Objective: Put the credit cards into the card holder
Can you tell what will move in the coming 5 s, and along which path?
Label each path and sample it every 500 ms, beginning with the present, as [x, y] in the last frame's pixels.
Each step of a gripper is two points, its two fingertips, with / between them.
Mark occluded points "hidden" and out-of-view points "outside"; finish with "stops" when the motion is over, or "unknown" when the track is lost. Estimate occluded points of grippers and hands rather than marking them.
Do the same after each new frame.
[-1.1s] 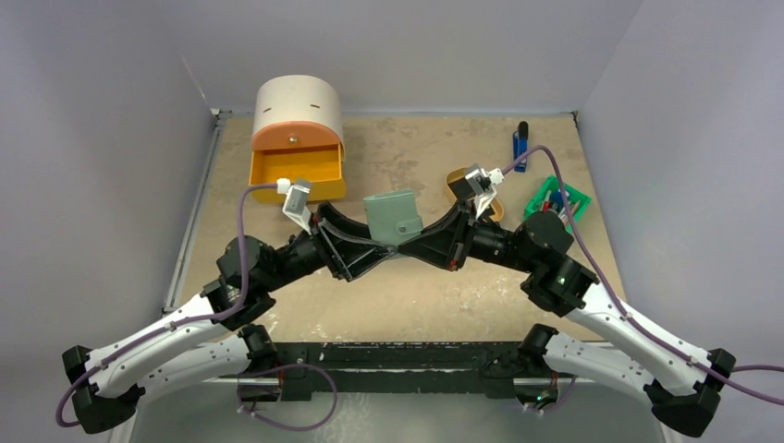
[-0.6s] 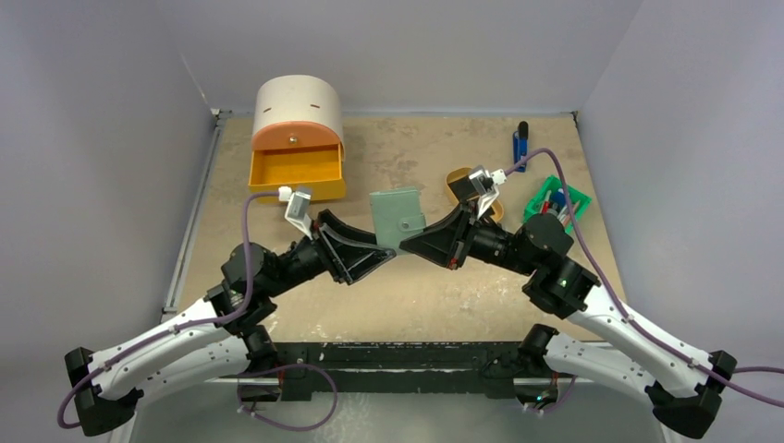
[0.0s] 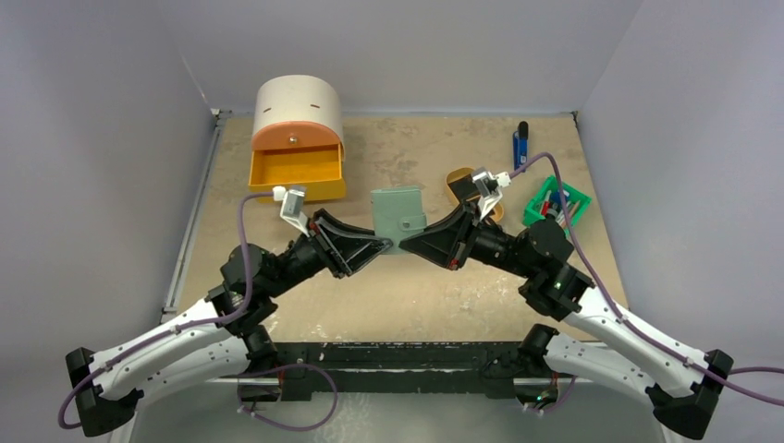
green card holder: [398, 220] [390, 219] [388, 223] [409, 246] [418, 251] [419, 253] [418, 255] [415, 256] [410, 257] stops
robot's left gripper: [389, 235]/[391, 240] [392, 239]/[393, 241] [381, 238]/[383, 239] [405, 260]/[408, 260] [417, 263]/[419, 263] [418, 266]/[421, 265] [414, 267]/[418, 266] [407, 269]/[413, 267] [397, 269]/[407, 267] [388, 269]/[403, 266] [362, 247]/[383, 242]
robot's right gripper: [401, 239]/[401, 238] [399, 238]/[399, 238] [433, 242]/[447, 235] [457, 257]/[476, 256] [452, 261]/[470, 260] [447, 262]/[465, 261] [446, 263]/[463, 262] [443, 263]/[461, 262] [442, 262]/[460, 260] [442, 262]/[460, 261] [452, 255]/[477, 255]

